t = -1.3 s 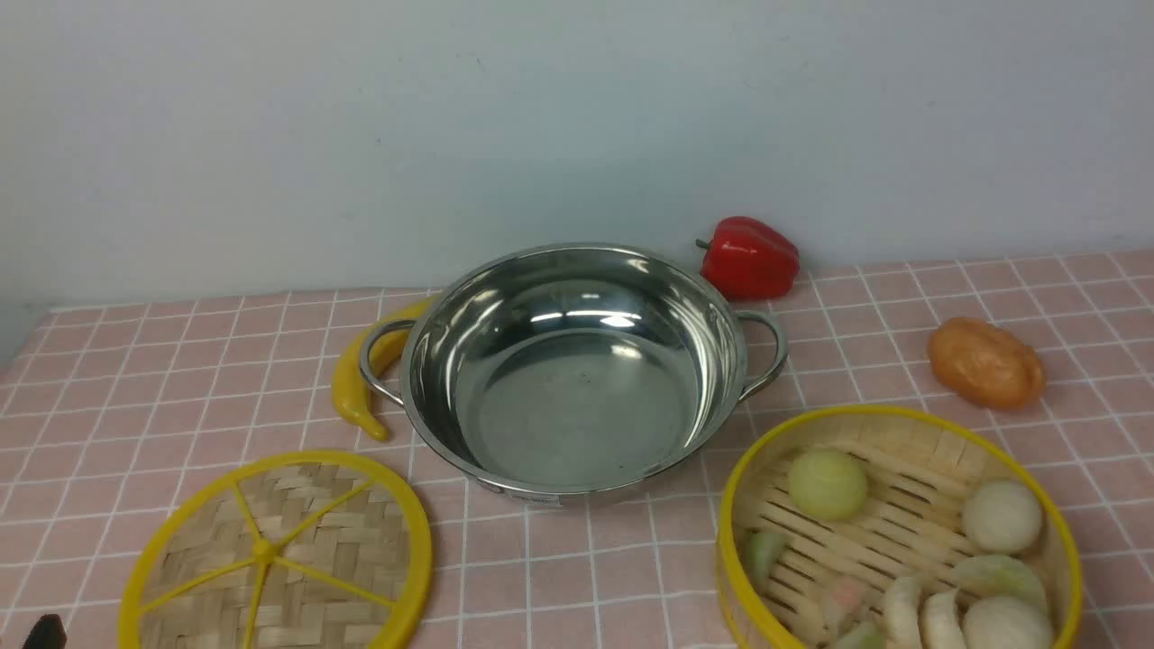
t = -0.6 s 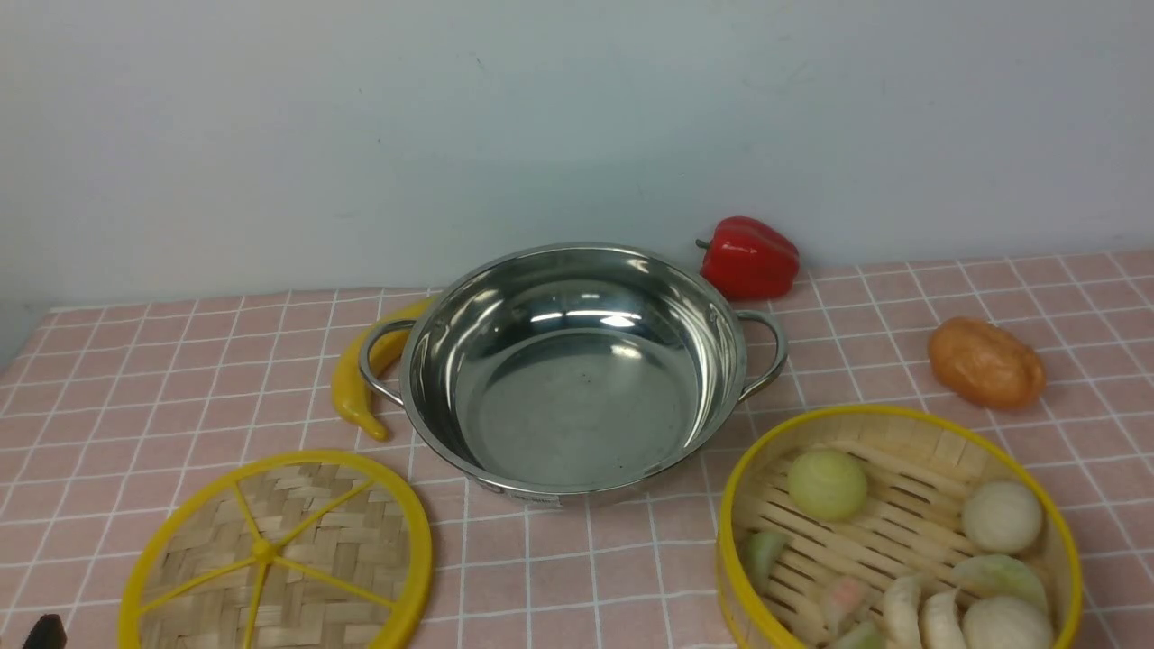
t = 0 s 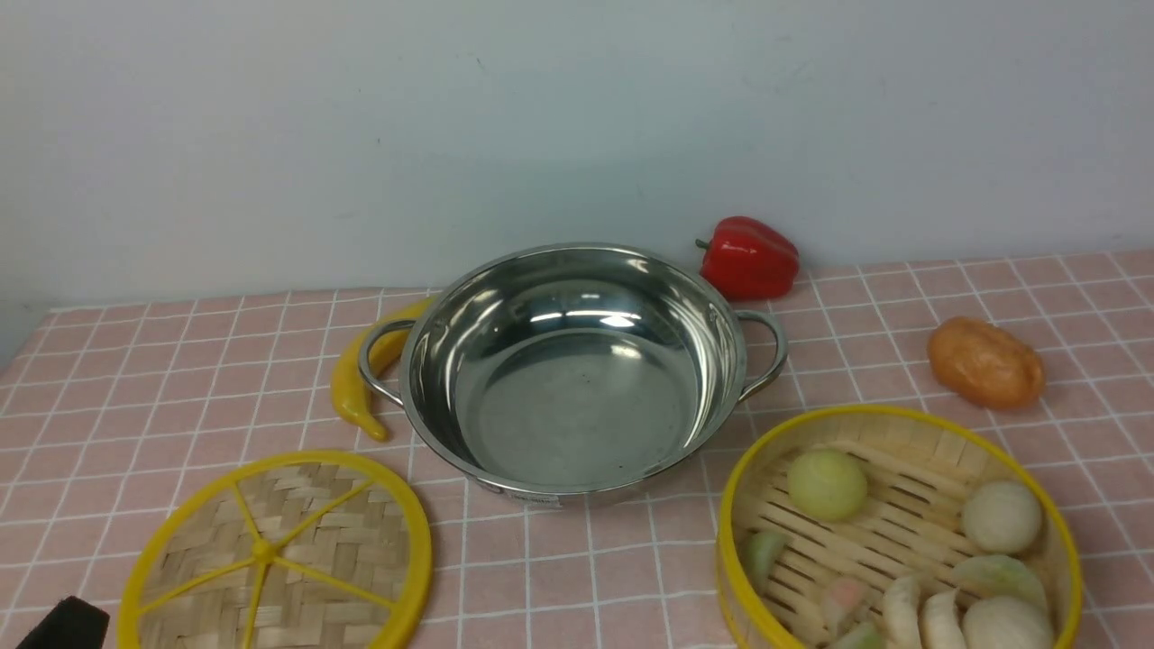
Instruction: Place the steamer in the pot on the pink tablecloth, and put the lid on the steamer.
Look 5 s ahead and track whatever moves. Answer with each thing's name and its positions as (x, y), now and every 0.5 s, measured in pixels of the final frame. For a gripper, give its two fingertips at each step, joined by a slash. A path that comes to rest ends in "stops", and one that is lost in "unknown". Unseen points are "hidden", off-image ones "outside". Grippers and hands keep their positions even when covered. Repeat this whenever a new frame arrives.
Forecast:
yellow-rimmed bamboo steamer with dumplings: (900, 557) (900, 557) (900, 557) (900, 557) (900, 557) (900, 557) (918, 584) (950, 544) (699, 352) (571, 302) (573, 345)
robot's left gripper: (61, 635)/(89, 615) (48, 610)/(47, 582) outside (108, 621)/(157, 610) (135, 636)/(182, 626) (134, 628)/(181, 620) stops
robot's right gripper: outside outside outside (1125, 434)/outside (1124, 514)/outside (1054, 555)/(1098, 559) (1065, 582)/(1078, 583) (1131, 524)/(1146, 524) (849, 267)/(860, 267) (675, 248)/(685, 247) (686, 305)/(695, 303)

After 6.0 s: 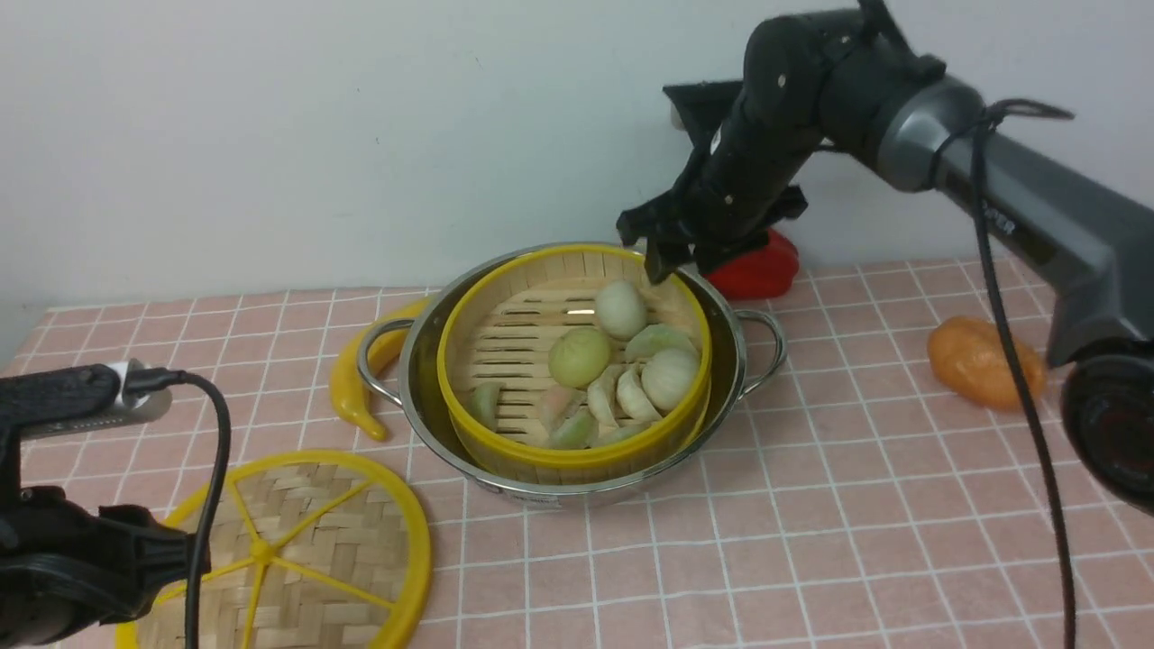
yellow-rimmed woven bamboo lid: (274, 568) (274, 568) (274, 568) (274, 568) (274, 568) (274, 568) (271, 569) (269, 570) (233, 544) (198, 518) (235, 452)
robot's left gripper: (137, 562)/(183, 556) (210, 520)/(249, 515) (217, 529)/(255, 526) (227, 527)/(264, 521) (230, 525)/(267, 519) (239, 556)/(276, 550) (249, 554)/(267, 551) (250, 555)/(269, 552) (250, 556)/(273, 552) (252, 558)/(272, 554) (135, 390)/(159, 390)
robot's right gripper: (649, 277)/(695, 272) outside outside outside outside outside outside outside outside outside outside

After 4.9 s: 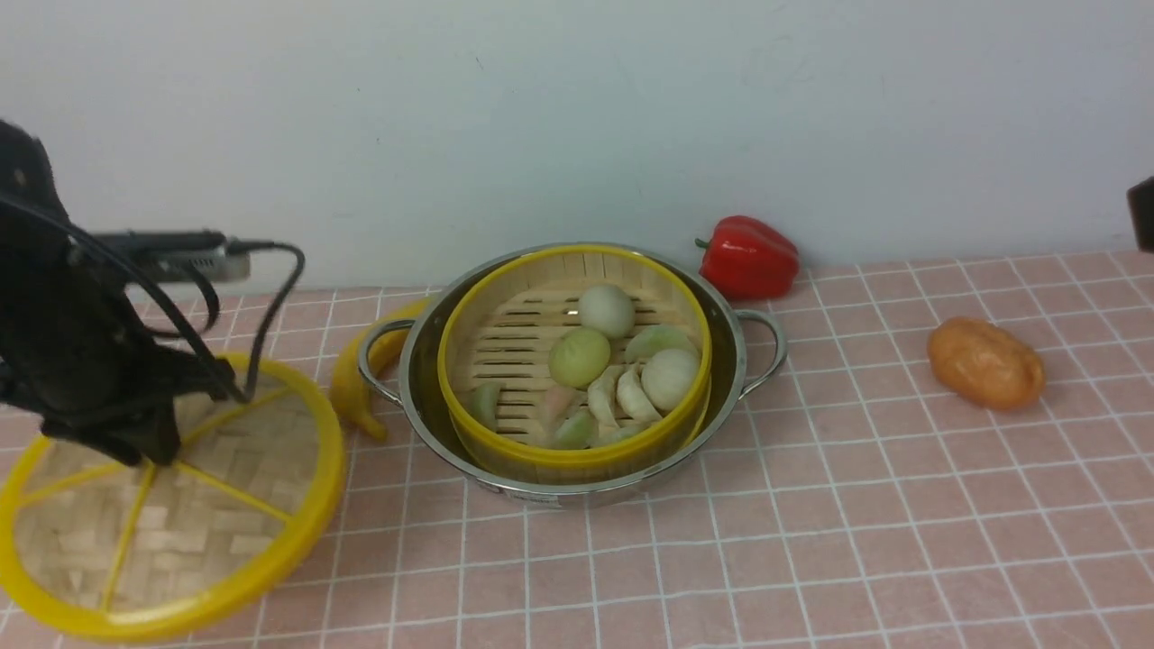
yellow-rimmed woven bamboo lid: (170, 498) (498, 269) (566, 291) (543, 286) (538, 335) (554, 340) (565, 343) stops
robot's left gripper: (152, 462)/(175, 461) (469, 231)/(489, 236) (555, 258)/(572, 265) (514, 230)/(534, 237) (521, 294)/(538, 301) (539, 290)/(556, 297) (555, 294)/(571, 301) (566, 304)/(582, 310) (566, 312)/(582, 318) (562, 307)/(589, 319) (500, 180)/(568, 208)

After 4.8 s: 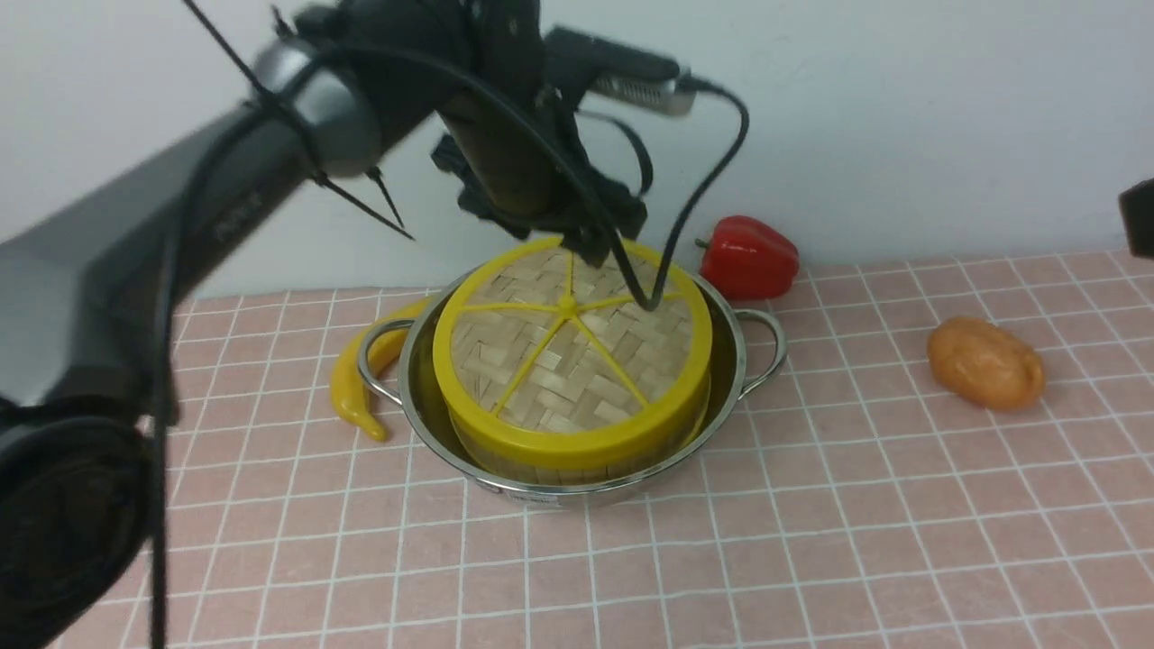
robot's left gripper: (534, 233)/(598, 258) (451, 180)/(482, 193) (374, 293)/(374, 293) (364, 443)/(366, 444) (183, 460)/(191, 464) (9, 622)/(27, 623) (2, 619)/(28, 620) outside/(32, 620) stops

